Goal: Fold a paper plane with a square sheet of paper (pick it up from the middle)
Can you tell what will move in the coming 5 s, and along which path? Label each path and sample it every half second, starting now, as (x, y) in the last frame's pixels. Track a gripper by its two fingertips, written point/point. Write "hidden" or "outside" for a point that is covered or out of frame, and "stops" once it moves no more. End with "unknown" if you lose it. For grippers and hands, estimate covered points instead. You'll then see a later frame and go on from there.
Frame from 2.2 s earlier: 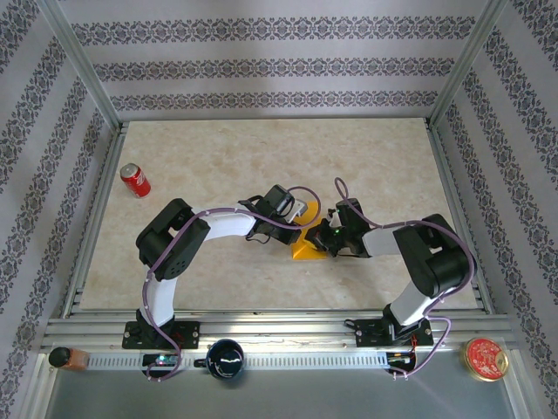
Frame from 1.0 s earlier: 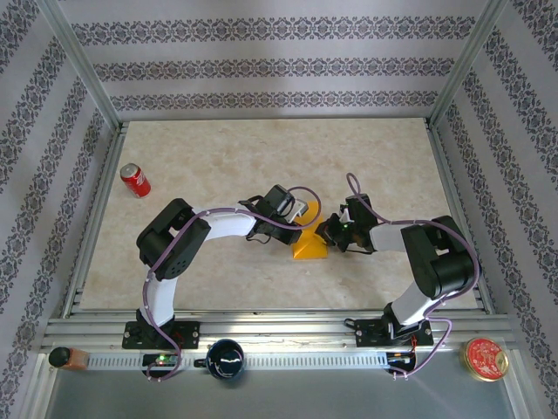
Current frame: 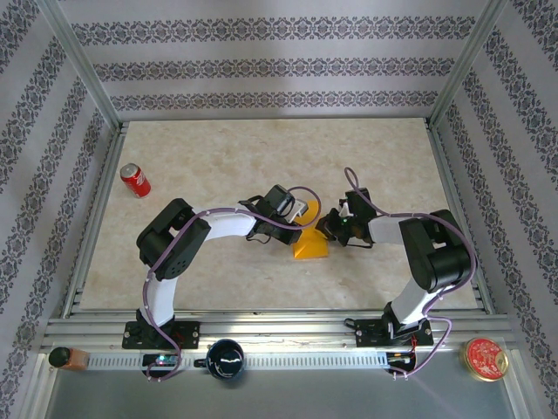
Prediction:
robot's left gripper: (297, 236)/(297, 236) (297, 236)/(297, 236) (297, 236)/(297, 236) (296, 236)/(298, 237) (289, 229)/(296, 232) (305, 237)/(305, 237) (308, 248)/(309, 248) (307, 250)/(308, 250) (303, 253)/(304, 254) (297, 258)/(298, 259) (294, 255)/(294, 255)
robot's right gripper: (316, 228)/(317, 229) (326, 219)/(327, 220) (310, 231)/(310, 232) stops

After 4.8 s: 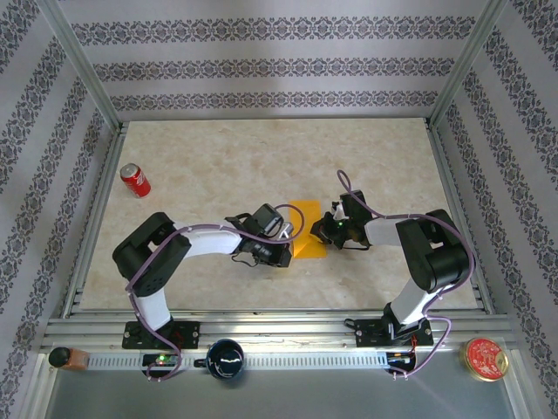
robot's left gripper: (288, 264)/(289, 264) (307, 241)/(307, 241) (300, 248)/(300, 248) (300, 248)/(300, 248) (300, 248)/(300, 248) (299, 248)/(299, 248) (298, 249)/(298, 249) (300, 245)/(300, 245) (314, 241)/(314, 241) (310, 243)/(311, 242) (304, 246)/(306, 245)
robot's right gripper: (311, 233)/(311, 234) (311, 233)/(311, 233) (311, 233)/(311, 233) (303, 236)/(304, 236) (315, 232)/(316, 233) (325, 223)/(325, 224) (314, 232)/(314, 232) stops

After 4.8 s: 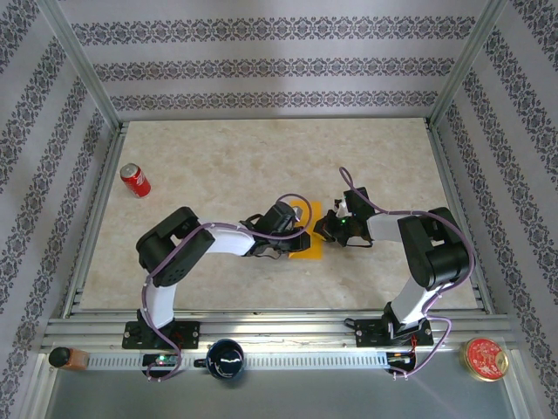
robot's left gripper: (307, 244)/(309, 244) (298, 250)/(300, 250) (285, 259)/(287, 259) (302, 240)/(303, 240) (296, 247)/(296, 247) stops
robot's right gripper: (314, 232)/(314, 232) (314, 232)/(314, 232) (314, 232)/(314, 232) (314, 232)/(314, 232) (314, 232)/(315, 232) (302, 239)/(302, 240) (302, 245)/(302, 245) (303, 241)/(304, 241) (311, 237)/(312, 237) (308, 227)/(308, 227) (313, 229)/(313, 229)

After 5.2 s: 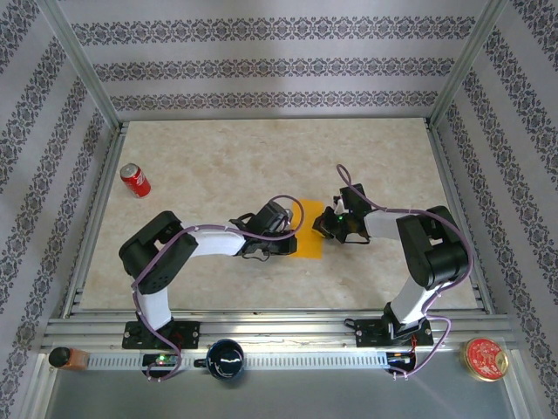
robot's left gripper: (295, 247)/(295, 247) (304, 243)/(304, 243) (293, 252)/(293, 252) (302, 221)/(303, 221) (297, 231)/(297, 231) (295, 235)/(296, 235) (295, 236)/(295, 236) (295, 236)/(295, 236) (294, 237)/(295, 237) (293, 239)/(294, 239) (276, 226)/(285, 226)
robot's right gripper: (314, 228)/(314, 229) (314, 228)/(314, 228) (313, 228)/(314, 228) (315, 218)/(318, 221) (316, 247)/(319, 250) (315, 250)/(320, 255) (309, 240)/(314, 246) (307, 229)/(315, 236) (308, 225)/(315, 233) (311, 228)/(313, 231) (311, 219)/(312, 220)

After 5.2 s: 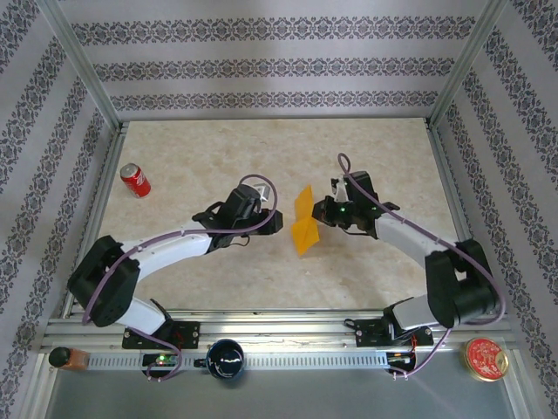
orange folded paper: (305, 221) (310, 216) (311, 222) (295, 228) stops
robot's left gripper: (272, 220)/(281, 220) (239, 216)/(249, 214) (215, 219)/(226, 214) (211, 221)/(223, 216) (263, 229)/(271, 227) (275, 232)/(282, 229) (276, 235)/(282, 232) (278, 235)/(284, 232) (282, 234)/(284, 232) (283, 228)/(283, 228) (282, 228)/(282, 228)
robot's right gripper: (311, 213)/(312, 214) (331, 195)/(332, 194) (306, 211)/(307, 210) (274, 229)/(283, 226) (304, 225)/(305, 225) (307, 232)/(308, 233) (307, 231)/(308, 232) (307, 231)/(308, 232) (308, 231)/(309, 232) (309, 227)/(314, 230) (292, 257)/(300, 248)

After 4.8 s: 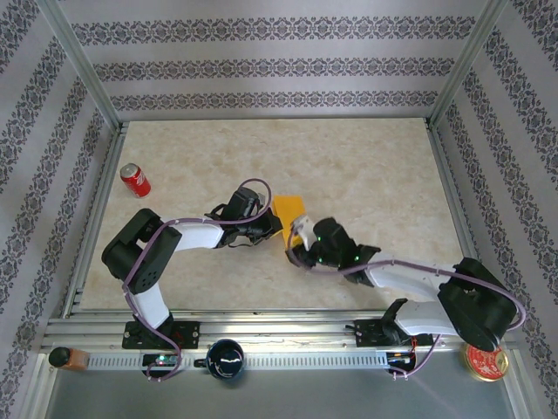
orange folded paper: (292, 225) (293, 225) (293, 225) (293, 224) (287, 227) (281, 228) (280, 231) stops
robot's left gripper: (282, 228)/(282, 227) (282, 228)/(282, 228) (281, 227)/(281, 227) (281, 227)/(281, 227) (266, 217)/(272, 213) (280, 202)/(284, 201) (279, 214)/(282, 213) (278, 217)/(281, 216) stops
robot's right gripper: (288, 248)/(295, 242) (285, 258)/(292, 247) (288, 251)/(292, 244) (290, 247)/(291, 247) (285, 249)/(286, 248) (274, 247)/(274, 247) (274, 250)/(275, 250) (279, 243)/(279, 243) (282, 239)/(283, 239) stops

